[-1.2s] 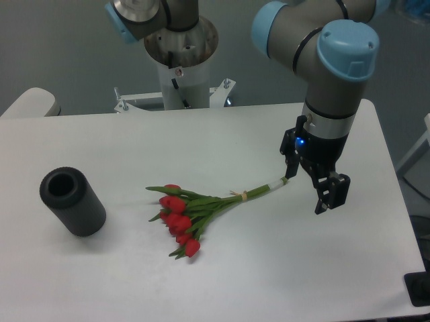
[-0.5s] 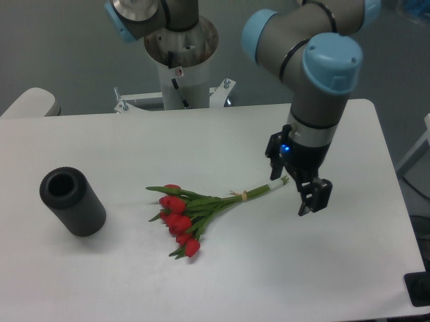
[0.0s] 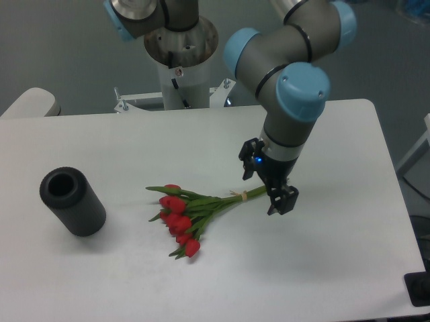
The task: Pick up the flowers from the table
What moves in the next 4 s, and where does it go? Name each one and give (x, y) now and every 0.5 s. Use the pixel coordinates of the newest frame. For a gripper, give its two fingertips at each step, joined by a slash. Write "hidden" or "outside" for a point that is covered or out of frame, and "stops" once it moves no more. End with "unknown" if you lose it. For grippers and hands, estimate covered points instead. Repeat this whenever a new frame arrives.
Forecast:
bouquet of red tulips: (203, 210) (203, 210) (203, 210) (203, 210) (203, 210) (203, 211) (203, 212) (204, 220) (201, 225)
gripper: (271, 211)/(248, 179) (242, 209)/(224, 178) (222, 215)/(203, 186) (216, 214)/(198, 186) (214, 220)/(195, 194) (210, 216)/(200, 202) (211, 216)/(203, 205) (219, 220)/(211, 210) (206, 231)/(201, 224)

